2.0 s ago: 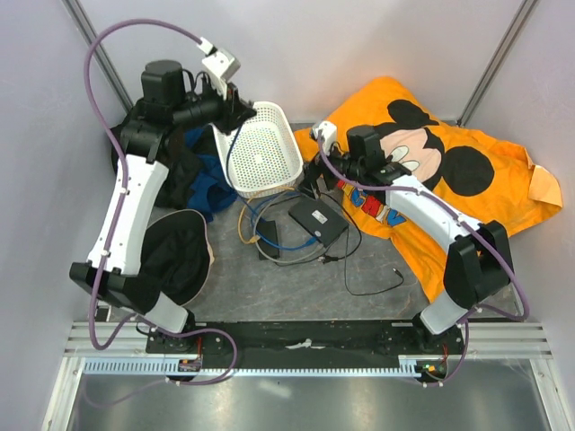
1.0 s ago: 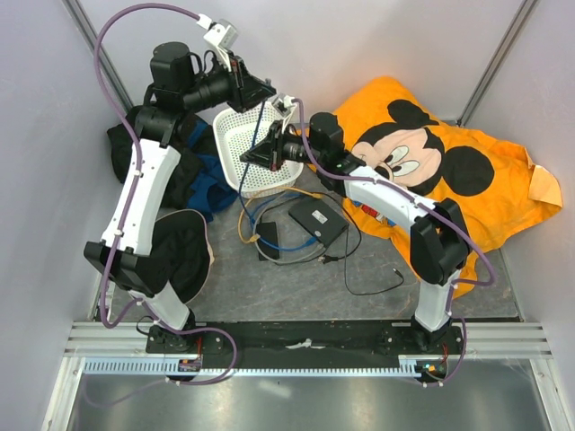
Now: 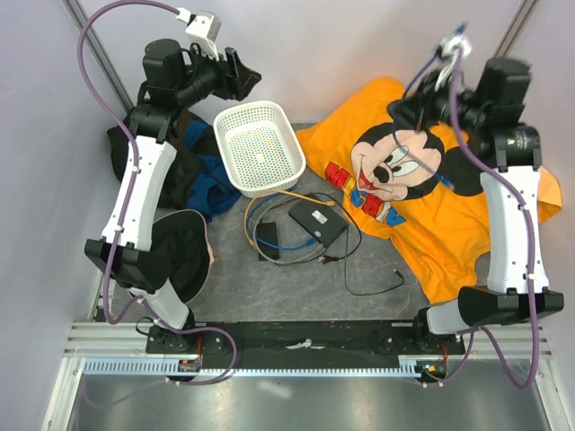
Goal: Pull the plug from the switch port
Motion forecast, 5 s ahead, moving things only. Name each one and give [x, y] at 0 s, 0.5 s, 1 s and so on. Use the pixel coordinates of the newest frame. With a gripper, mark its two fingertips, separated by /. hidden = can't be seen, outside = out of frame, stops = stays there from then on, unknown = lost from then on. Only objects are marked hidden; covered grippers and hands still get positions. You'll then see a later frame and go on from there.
blue ethernet cable: [404, 121] [398, 237] [382, 250] stops
black power adapter with cord: [268, 241] [268, 241] [268, 241] [268, 241] [268, 241] [266, 242] [253, 248] [247, 249] stops
robot's left gripper: [242, 68]/[260, 74] [252, 112]/[267, 117] [285, 195]/[296, 201] [298, 225]/[306, 225] [301, 226]/[306, 224] [303, 231]/[307, 232] [287, 246]/[292, 249] [298, 230]/[303, 231] [302, 233]/[306, 234] [307, 235]/[311, 235] [303, 227]/[309, 232]
robot's right gripper: [391, 105]/[391, 105] [364, 214]/[366, 213] [343, 213]/[365, 202] [317, 220]/[330, 214] [319, 217]/[331, 213] stops

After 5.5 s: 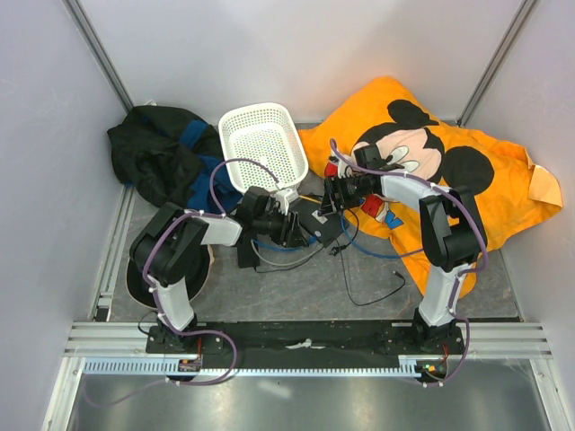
blue ethernet cable: [262, 227] [262, 227] [262, 227] [262, 227] [262, 229] [262, 233] [262, 237] [258, 239] [243, 231] [229, 219] [230, 208]
grey ethernet cable: [269, 246] [269, 246] [269, 246] [269, 246] [269, 247] [268, 249] [268, 250] [268, 251] [266, 250] [255, 244] [246, 247]
robot's left gripper: [302, 240]/[309, 244] [308, 240]/[314, 241] [311, 240]/[315, 239] [315, 240]/[319, 239] [317, 240]/[319, 240] [316, 243]/[316, 243] [315, 252]/[315, 252] [311, 252]/[311, 252] [287, 228]/[287, 228] [252, 197]/[252, 198] [238, 177]/[239, 177]
robot's right gripper: [319, 215]/[332, 211] [321, 216]/[333, 212] [321, 217]/[334, 213] [321, 217]/[333, 213] [320, 217]/[332, 213] [318, 216]/[330, 212] [316, 215]/[328, 212] [316, 216]/[328, 213] [320, 212]/[334, 207] [320, 188]/[336, 179] [326, 188]/[343, 177]

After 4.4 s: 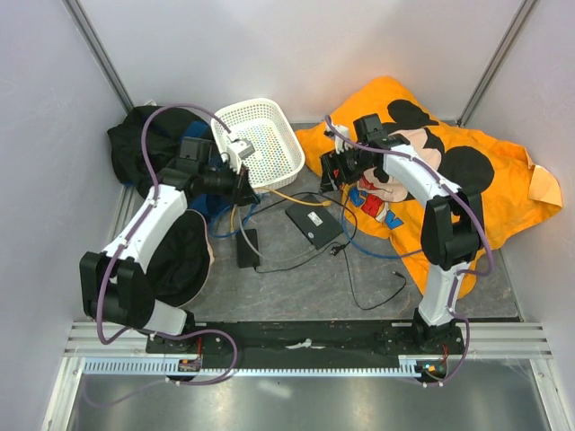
blue ethernet cable: [230, 221] [225, 211] [252, 197] [332, 176] [366, 233] [372, 251] [376, 273] [377, 282] stops
grey ethernet cable: [258, 243] [244, 246] [251, 250] [252, 244] stops
robot's left gripper: [259, 199]/[259, 199] [239, 180]/[239, 180] [268, 150]/[269, 150] [359, 112]/[359, 112] [405, 190]/[405, 191] [419, 222]/[419, 223] [409, 214]/[412, 235] [346, 189]/[353, 211] [286, 227]/[300, 237] [290, 230]/[302, 232] [287, 230]/[298, 232]
robot's right gripper: [320, 191]/[335, 184] [325, 186]/[343, 175] [330, 183]/[349, 170] [387, 120]/[419, 109] [443, 119]/[482, 117] [434, 137]/[471, 136] [432, 142]/[467, 142] [411, 150]/[443, 145] [341, 202]/[362, 191] [319, 229]/[339, 224] [306, 220]/[325, 216]

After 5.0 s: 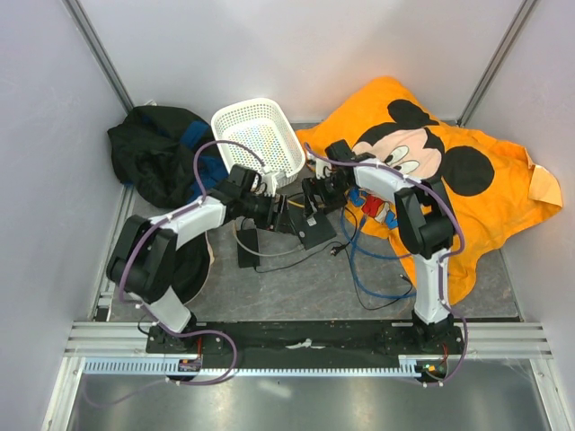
grey ethernet cable: [252, 244] [247, 255] [246, 257] [246, 257] [246, 257] [247, 257] [243, 257] stops
black network switch: [309, 223] [299, 225] [297, 225] [297, 225] [298, 225] stops
yellow ethernet cable: [267, 197] [260, 199] [259, 199] [259, 199] [257, 199] stops
robot's left gripper: [286, 230]/[296, 232] [272, 232]/[282, 235] [278, 246]/[287, 246] [290, 253]/[298, 252] [298, 253]/[304, 253] [304, 252]/[308, 251] [301, 249]/[308, 247] [298, 251]/[304, 248] [300, 252]/[301, 251] stops
robot's right gripper: [305, 218]/[323, 213] [293, 216]/[301, 208] [307, 212]/[322, 198] [315, 218]/[329, 208] [314, 221]/[328, 214] [310, 221]/[324, 215] [313, 222]/[319, 221] [315, 223]/[318, 224] stops

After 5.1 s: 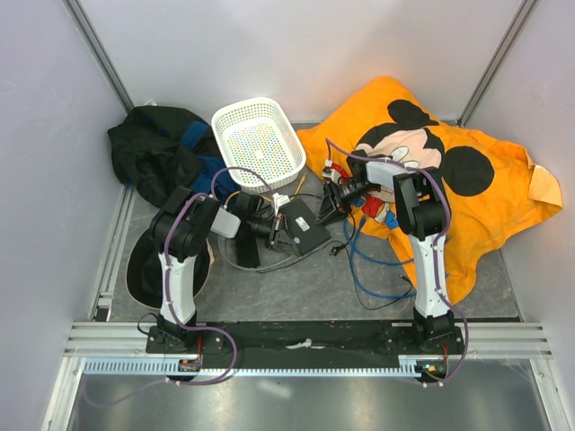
grey ethernet cable: [240, 256] [242, 257] [242, 257] [242, 257] [241, 257] [239, 256] [233, 255] [230, 254] [230, 254] [227, 254] [220, 253]
black network switch: [303, 227] [307, 227] [308, 227] [308, 227] [308, 227] [305, 227] [299, 226] [297, 225] [297, 225] [294, 225] [287, 225]
black power adapter with cord: [247, 249] [247, 249] [247, 249] [247, 249] [247, 249] [247, 249] [245, 247] [244, 247] [244, 247] [241, 247] [232, 246]
robot's left gripper: [300, 254]/[300, 254] [303, 254]/[303, 254] [303, 254]/[303, 254] [304, 254]/[304, 254] [304, 254]/[304, 254] [296, 251]/[296, 251] [290, 251]/[290, 251] [291, 251]/[291, 251] [291, 251]/[291, 251] [285, 251]/[285, 251] [276, 251]/[276, 251]
robot's right gripper: [316, 225]/[320, 227] [317, 219]/[322, 216] [317, 220]/[320, 218] [308, 217]/[308, 217] [301, 215]/[301, 215] [301, 216]/[301, 216] [308, 225]/[316, 217] [306, 244]/[327, 231] [294, 232]/[315, 222] [291, 236]/[312, 227] [285, 235]/[305, 226]

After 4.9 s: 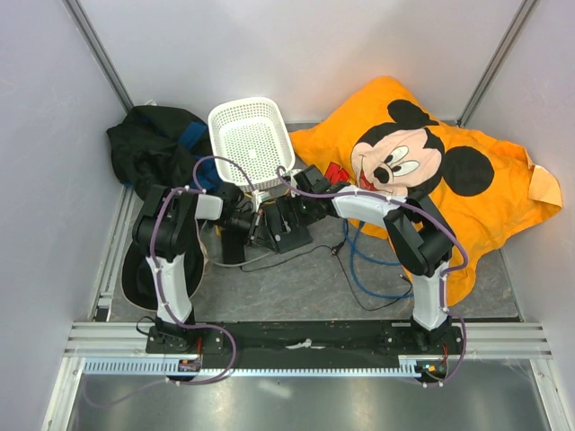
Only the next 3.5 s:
grey ethernet cable: [220, 253] [217, 252] [217, 251] [249, 219] [302, 221] [340, 207] [350, 245] [345, 256]
black network switch: [287, 225] [287, 226] [292, 226] [303, 232] stops
robot's left gripper: [277, 251]/[277, 251] [272, 248]/[272, 248] [272, 254]/[272, 254] [301, 223]/[301, 223] [374, 199]/[374, 199] [418, 173]/[418, 173] [426, 225]/[427, 228] [379, 159]/[390, 179]
robot's right gripper: [286, 235]/[306, 227] [285, 235]/[305, 226] [290, 233]/[310, 222] [334, 211]/[354, 204] [390, 161]/[414, 159] [412, 164]/[437, 166] [425, 164]/[450, 168] [432, 151]/[460, 157]

